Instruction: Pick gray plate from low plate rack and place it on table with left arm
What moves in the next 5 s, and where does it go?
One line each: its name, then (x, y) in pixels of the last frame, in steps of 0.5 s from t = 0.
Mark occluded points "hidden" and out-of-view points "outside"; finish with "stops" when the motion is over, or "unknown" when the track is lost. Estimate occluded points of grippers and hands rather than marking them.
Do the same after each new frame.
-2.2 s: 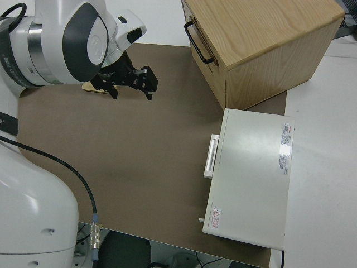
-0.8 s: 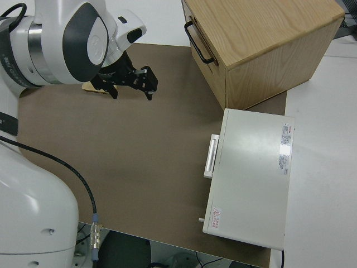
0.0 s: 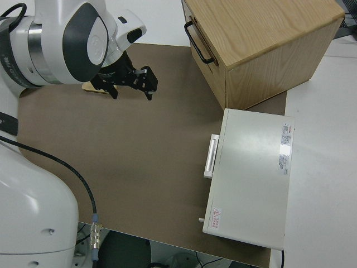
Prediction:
gray plate: hidden hidden (12, 144) (14, 144) (16, 145) (17, 145) (18, 146) stops

